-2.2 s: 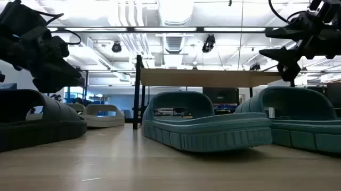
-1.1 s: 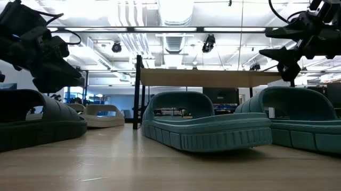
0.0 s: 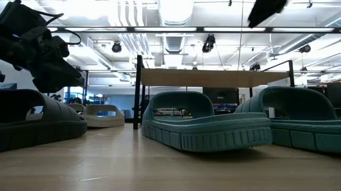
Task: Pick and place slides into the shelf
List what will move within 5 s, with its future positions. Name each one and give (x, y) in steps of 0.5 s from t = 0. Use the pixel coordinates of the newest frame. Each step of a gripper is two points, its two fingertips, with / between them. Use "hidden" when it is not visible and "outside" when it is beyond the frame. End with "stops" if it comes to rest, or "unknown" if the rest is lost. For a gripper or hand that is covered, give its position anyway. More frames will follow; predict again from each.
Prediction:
green slide sandal: (298, 120) (298, 120) (298, 120) (298, 119) (298, 118) (290, 98) (265, 51) (236, 9) (235, 33) (229, 53) (225, 60)
robot's right gripper: (248, 25)/(248, 29) (254, 14)/(245, 14) (296, 28)/(280, 28) (286, 90)/(273, 77) (266, 107)/(260, 94) (249, 111)/(249, 110) (231, 43)/(231, 43) (219, 2)/(219, 2) (213, 40)/(213, 40) (207, 58)/(207, 58) (211, 70)/(211, 70)

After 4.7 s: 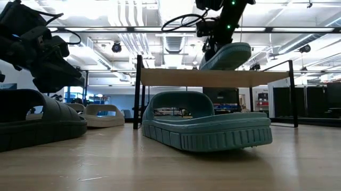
green slide sandal: (225, 58) (225, 61) (226, 60) (231, 61) (224, 62) stops
green slide sandal: (204, 123) (204, 123) (204, 123) (204, 123) (204, 123) (204, 123) (204, 123) (204, 123) (204, 123) (200, 118) (197, 84)
robot's right gripper: (210, 64)/(210, 64) (209, 68)/(209, 68) (211, 70)/(211, 70) (220, 66)/(220, 64) (217, 57)/(216, 54) (227, 39)/(224, 39) (223, 45)/(216, 46) (178, 75)/(179, 70) (187, 95)/(186, 87) (185, 110)/(185, 102) (174, 88)/(174, 88)

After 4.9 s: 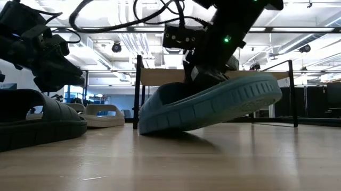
green slide sandal: (222, 63) (222, 63) (222, 63) (222, 63) (228, 63) (230, 63) (232, 62) (233, 62) (233, 62) (234, 62) (237, 63)
green slide sandal: (205, 105) (163, 2) (176, 36) (182, 59) (195, 62) (198, 61) stops
robot's left gripper: (82, 85)/(81, 78) (82, 85)/(81, 78) (82, 85)/(81, 78) (82, 84)/(81, 77) (82, 85)/(81, 77) (82, 85)/(81, 77) (82, 85)/(81, 77) (82, 84)/(82, 77) (88, 73)/(87, 65) stops
robot's right gripper: (180, 102)/(180, 102) outside (183, 39)/(183, 39) (185, 63)/(185, 63) (197, 69)/(197, 68) (201, 65)/(202, 62) (206, 65)/(208, 62) (236, 47)/(239, 47) (256, 57)/(257, 57) (245, 76)/(245, 76) (237, 74)/(237, 74)

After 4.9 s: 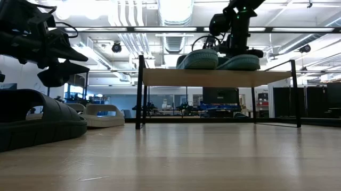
robot's left gripper: (88, 73)/(87, 64) (96, 53)/(95, 42) (96, 33)/(95, 23) outside (99, 41)/(100, 40) (85, 67)/(87, 70) (76, 71)/(76, 74) (69, 79)/(71, 83) (62, 94)/(63, 100) (64, 95)/(63, 103) (69, 100)/(67, 106)
robot's right gripper: (234, 76)/(234, 76) (240, 43)/(240, 43) outside outside outside/(211, 1) (218, 16)/(224, 24) (221, 17)/(228, 25) (223, 13)/(227, 21) (226, 4)/(228, 15) (226, 6)/(229, 16) (225, 6)/(230, 17)

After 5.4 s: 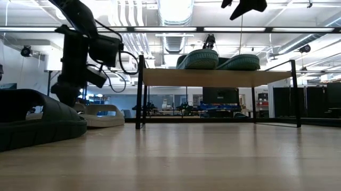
cream slide sandal: (64, 115) (68, 115) (69, 115) (69, 115) (69, 115) (69, 115) (69, 115) (69, 115) (69, 115) (69, 115) (72, 109)
robot's left gripper: (74, 107)/(72, 113) (78, 110)/(74, 118) (74, 112)/(70, 120) (73, 113)/(71, 119) (72, 117)/(72, 117) (88, 68)/(88, 68) (80, 75)/(80, 75) (76, 90)/(75, 97) (78, 98)/(77, 106) (73, 108)/(72, 114) (74, 108)/(74, 108)
robot's right gripper: (224, 9)/(231, 20) (222, 12)/(232, 21) (222, 13)/(231, 22) (222, 13)/(231, 22) (222, 13)/(231, 22) (223, 13)/(230, 21) (226, 16)/(233, 23) (234, 19)/(241, 26) (232, 22)/(240, 29) stops

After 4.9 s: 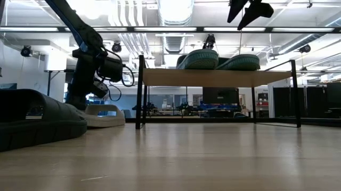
cream slide sandal: (71, 114) (82, 79) (85, 29) (110, 38) (135, 47) (150, 65) (158, 88) (167, 112) (168, 117) stops
robot's left gripper: (75, 108)/(75, 108) (82, 77)/(82, 77) (92, 42)/(93, 42) (109, 30)/(109, 30) (142, 37)/(142, 37) (163, 80)/(163, 80) (167, 96)/(167, 96) (166, 93)/(171, 100) (166, 84)/(174, 91) (131, 29)/(132, 27) (97, 71)/(99, 73)
robot's right gripper: (230, 23)/(238, 30) (229, 24)/(238, 30) (230, 23)/(238, 30) (235, 20)/(241, 27) (248, 9)/(253, 17) (251, 9)/(255, 17) (252, 9)/(256, 16) (256, 10)/(259, 17) stops

